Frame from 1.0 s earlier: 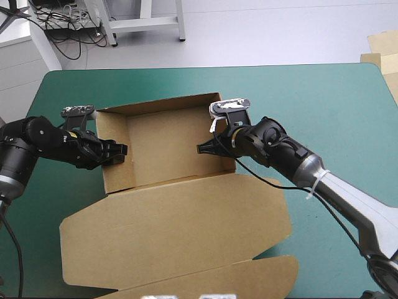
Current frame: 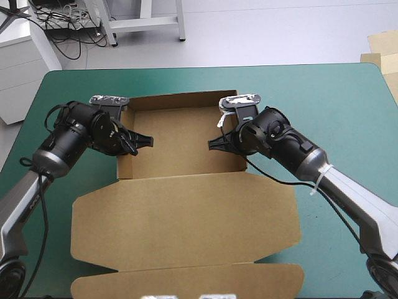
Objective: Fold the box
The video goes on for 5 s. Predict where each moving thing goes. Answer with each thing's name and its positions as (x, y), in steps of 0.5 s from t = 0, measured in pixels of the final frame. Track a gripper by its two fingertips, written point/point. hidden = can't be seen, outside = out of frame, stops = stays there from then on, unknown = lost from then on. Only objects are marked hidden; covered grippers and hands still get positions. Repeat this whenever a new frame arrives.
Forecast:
brown cardboard box with open lid: (185, 205) (196, 208) (202, 212) (203, 213) (200, 215) (198, 216) (205, 213) (211, 210) stops
left gripper: (127, 144)/(132, 144) (141, 147)/(145, 147) (149, 153)/(153, 153) (151, 157)/(155, 157) (150, 156)/(158, 158) (149, 154)/(163, 157) (152, 151)/(168, 156) (152, 145)/(169, 151) (136, 125)/(154, 130) (115, 115)/(133, 121) (96, 168)/(115, 176)
right gripper: (233, 146)/(238, 146) (243, 151)/(247, 151) (249, 156)/(253, 156) (250, 159)/(254, 159) (250, 163)/(259, 163) (248, 166)/(264, 165) (247, 154)/(263, 153) (246, 142)/(263, 140) (249, 129)/(265, 127) (252, 119)/(268, 117) (248, 135)/(264, 133)

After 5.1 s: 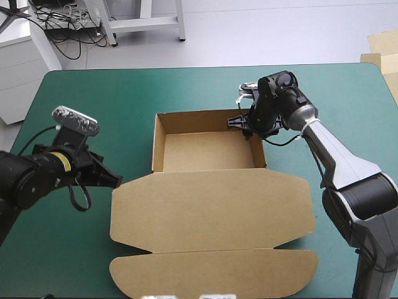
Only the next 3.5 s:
brown cardboard box with open lid: (211, 208) (212, 207) (267, 182) (306, 173) (334, 174) (344, 175) stops
left gripper: (95, 179)/(113, 187) (81, 245)/(96, 255) (85, 247)/(100, 259) (86, 249)/(101, 261) (85, 251)/(100, 263) (86, 261)/(101, 273) (84, 262)/(98, 277) (83, 262)/(97, 277)
right gripper: (247, 138)/(263, 137) (252, 146)/(258, 146) (317, 130)/(323, 130) outside outside outside outside (366, 207)/(387, 210)

